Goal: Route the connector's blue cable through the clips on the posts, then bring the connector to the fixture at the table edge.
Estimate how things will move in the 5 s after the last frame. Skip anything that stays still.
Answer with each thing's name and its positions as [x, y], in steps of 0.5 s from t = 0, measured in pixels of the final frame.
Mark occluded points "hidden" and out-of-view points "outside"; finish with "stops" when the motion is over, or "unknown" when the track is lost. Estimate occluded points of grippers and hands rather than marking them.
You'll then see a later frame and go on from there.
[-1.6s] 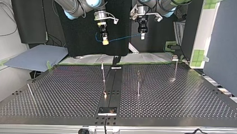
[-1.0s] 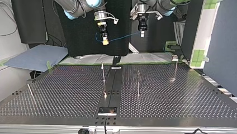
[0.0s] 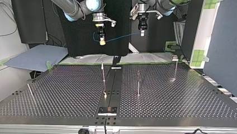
thin blue cable with connector: [119, 37] [120, 36] [121, 40] [123, 49] [124, 58] [127, 65] [128, 70] [126, 73] [123, 75] [121, 75] [121, 75]
robot's left gripper: [142, 35] [142, 35] [141, 42] [148, 49] [152, 60] [157, 66] [161, 75] [156, 79] [153, 82] [153, 84] [151, 81]
robot's right gripper: [103, 42] [103, 37] [106, 43] [106, 54] [103, 63] [104, 69] [103, 73] [101, 74] [98, 76] stops

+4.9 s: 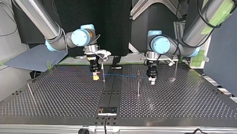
thin blue cable with connector: [121, 75] [119, 74] [119, 74] [119, 74] [119, 74] [118, 73] [117, 73] stops
robot's left gripper: [152, 82] [149, 78] [146, 71] [143, 70] [141, 69] [139, 68] [130, 69] [121, 68] [115, 65] [125, 70] [130, 73]

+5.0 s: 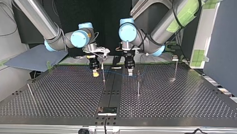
thin blue cable with connector: [116, 73] [116, 73] [116, 73] [115, 73] [115, 73] [114, 71] [114, 68] [115, 65] [115, 61] [114, 59] [113, 59]
robot's left gripper: [130, 73] [131, 77] [130, 79] [131, 80] [131, 81] [130, 79] [128, 73] [126, 68] [126, 63] [123, 59] [120, 57]
robot's right gripper: [97, 73] [96, 73] [95, 73] [95, 73] [95, 73] [94, 72] [93, 68] [93, 65] [92, 60] [92, 56] [90, 56]

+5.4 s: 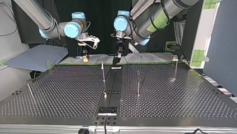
thin blue cable with connector: [112, 58] [111, 59] [110, 61] [110, 63] [109, 64] [109, 64] [109, 65] stops
robot's left gripper: [119, 57] [115, 59] [113, 60] [112, 62] [113, 64] [112, 64] [112, 67] [113, 69] [113, 68] [109, 64] [108, 62]
robot's right gripper: [86, 58] [85, 59] [83, 61] [82, 61] [81, 62] [80, 62] [79, 63] stops

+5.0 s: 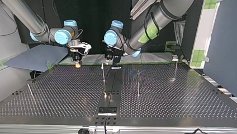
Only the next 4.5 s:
thin blue cable with connector: [108, 67] [108, 67] [108, 67] [107, 66] [106, 66] [103, 66] stops
robot's left gripper: [108, 62] [106, 62] [105, 61] [102, 59] [100, 57] [100, 50] [103, 51] [106, 51] [109, 49] [114, 44]
robot's right gripper: [79, 64] [79, 64] [79, 64] [79, 64] [75, 65] [71, 65] stops

